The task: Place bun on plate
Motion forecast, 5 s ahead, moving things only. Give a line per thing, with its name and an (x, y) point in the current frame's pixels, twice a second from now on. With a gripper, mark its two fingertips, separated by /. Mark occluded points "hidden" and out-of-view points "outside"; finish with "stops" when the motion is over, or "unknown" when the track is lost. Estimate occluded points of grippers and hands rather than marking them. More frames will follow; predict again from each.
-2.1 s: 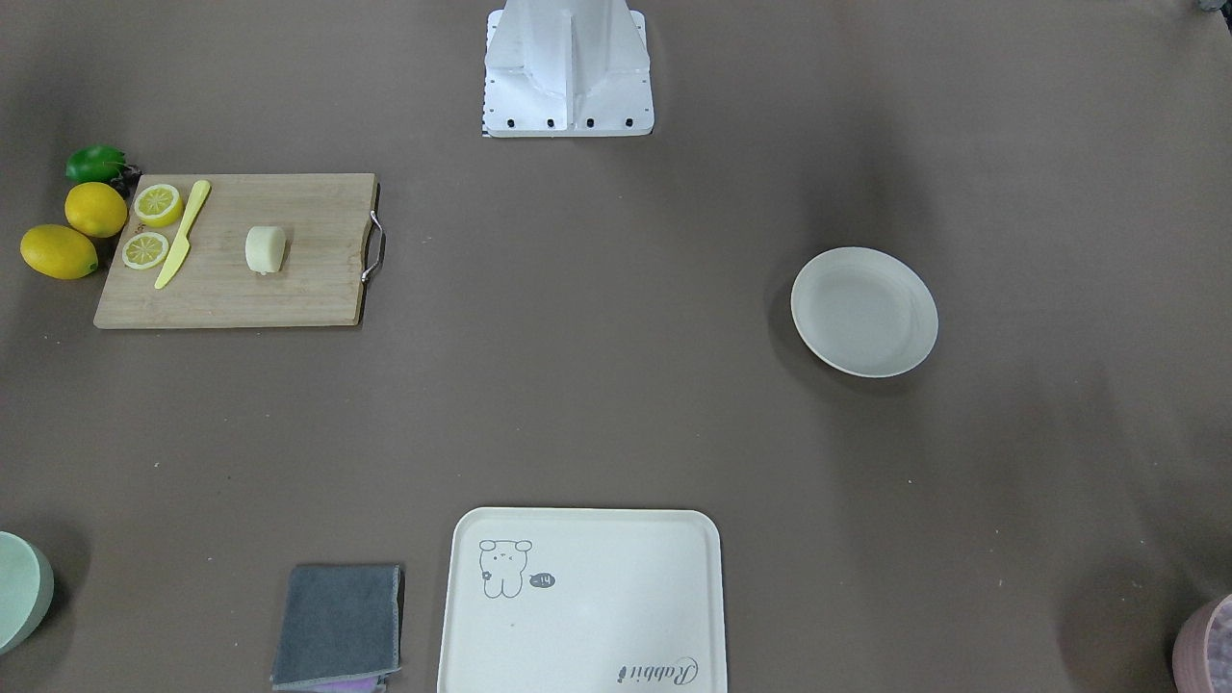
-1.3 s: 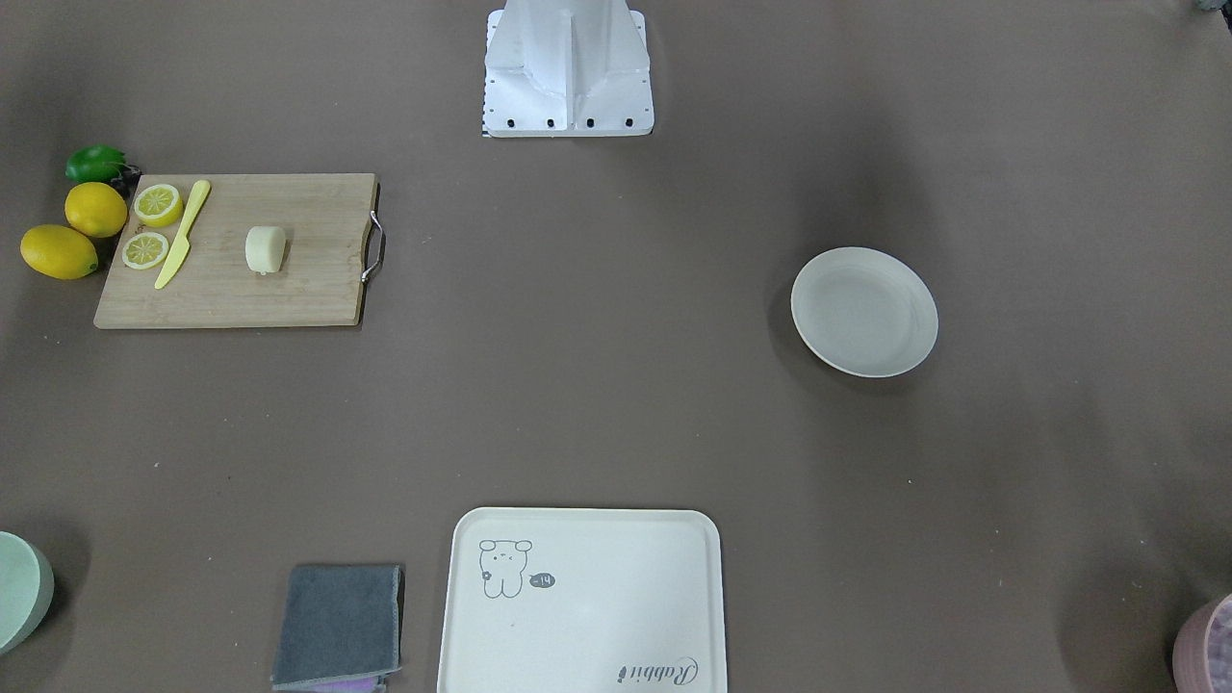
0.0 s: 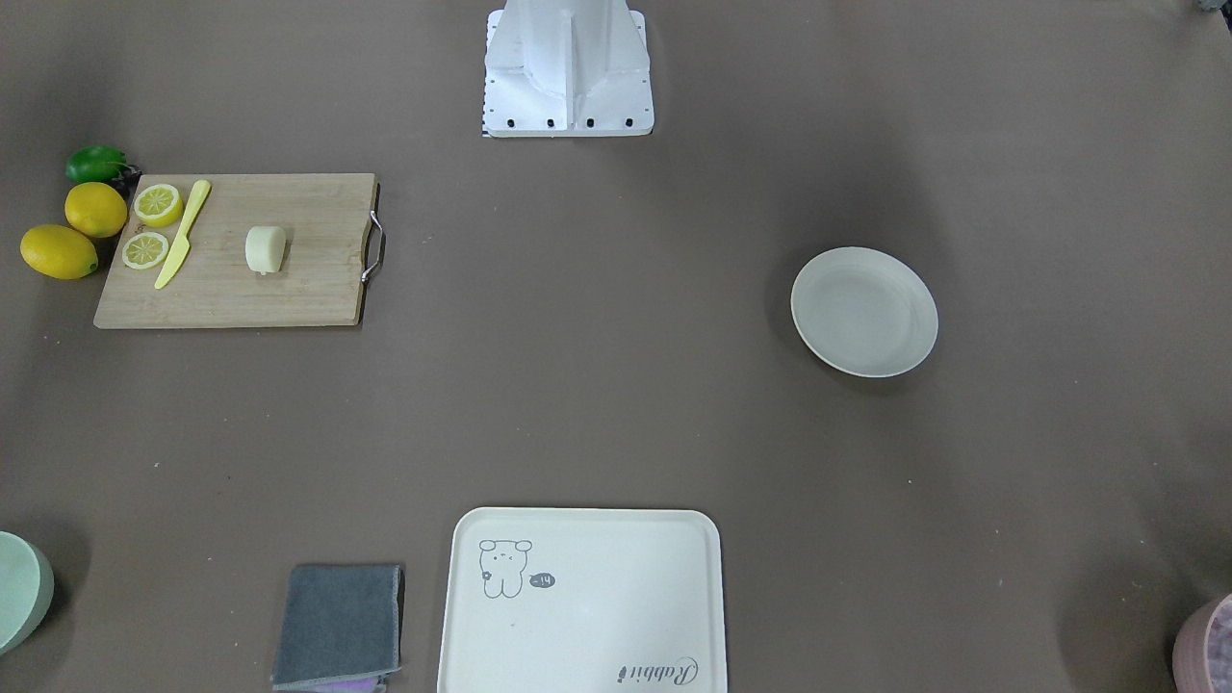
round white plate: (864, 312) (864, 312) (864, 312) (864, 312) (864, 312) (864, 312) (860, 313) (832, 318) (804, 324) (743, 324) (627, 314)
robot's left gripper: outside outside outside/(1230, 233) (1198, 295)/(1127, 275) (1102, 315)/(1037, 298) (1014, 324)/(958, 311) (965, 323)/(916, 312) (938, 321)/(910, 315) (901, 321)/(900, 320) (805, 326)/(804, 325) (690, 316)/(688, 316)

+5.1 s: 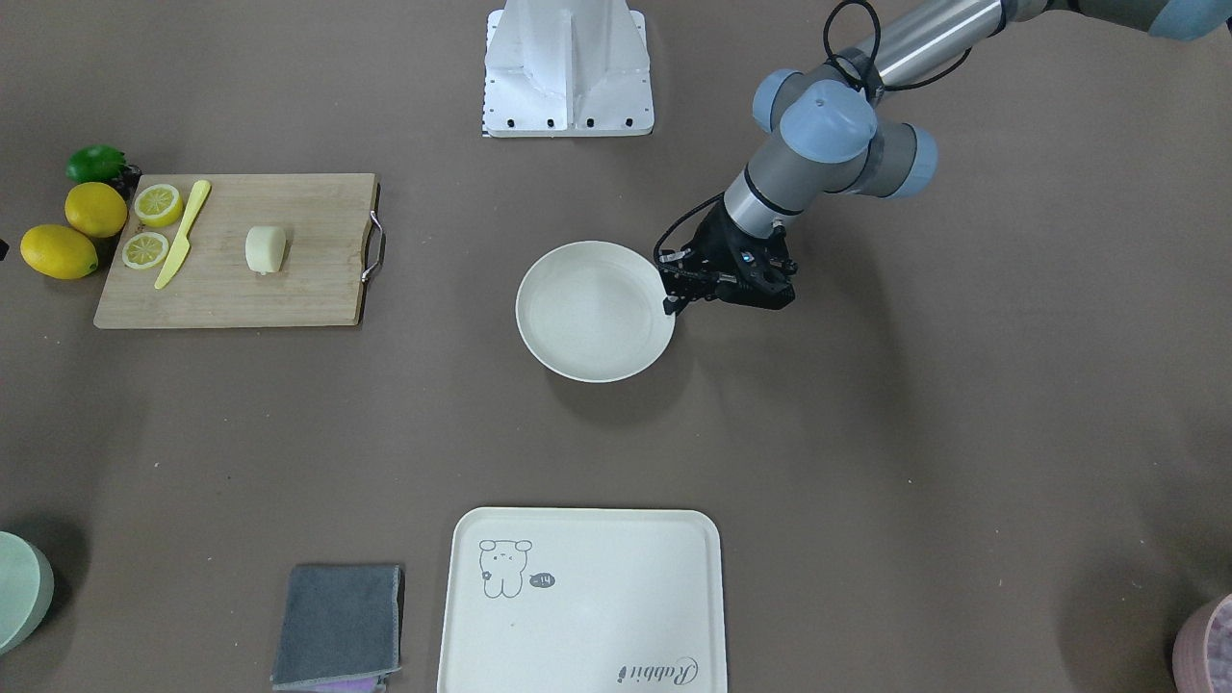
pale steamed bun: (266, 248) (266, 248) (266, 248) (266, 248) (266, 248) (266, 248) (266, 248) (334, 262) (411, 277) (488, 292) (544, 319)
robot's left gripper: (671, 310)/(669, 309) (653, 299)/(650, 298) (709, 298)/(661, 292) (888, 305)/(820, 298) (1111, 323)/(1032, 313) (1178, 330)/(1094, 319) (1182, 329)/(1098, 318) stops
robot's right gripper: outside (2, 254)/outside (70, 242)/outside (206, 244)/(134, 244) (284, 233)/(216, 231) (300, 250)/(235, 250) (300, 252)/(238, 254) (281, 258)/(265, 258) (342, 269)/(332, 269) (479, 291)/(466, 290) (588, 314)/(554, 310)

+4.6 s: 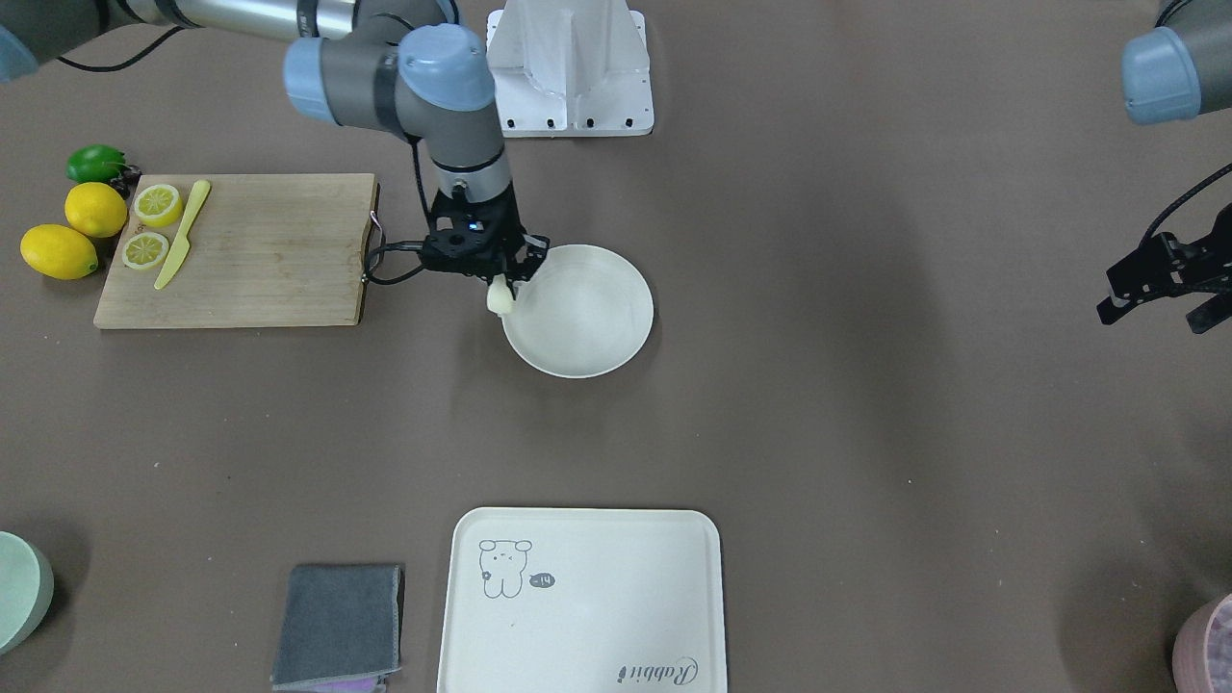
pale steamed bun: (500, 295) (553, 324) (574, 335) stops
robot's left gripper: (1188, 326)/(1105, 317) (1188, 327)/(1105, 318) (1203, 326)/(1120, 318) outside outside outside outside stops
robot's right gripper: (505, 298)/(491, 297) (597, 313)/(550, 307) (607, 306)/(541, 298) (561, 319)/(489, 311) (448, 337)/(367, 333) (240, 328)/(143, 329) outside outside outside outside outside

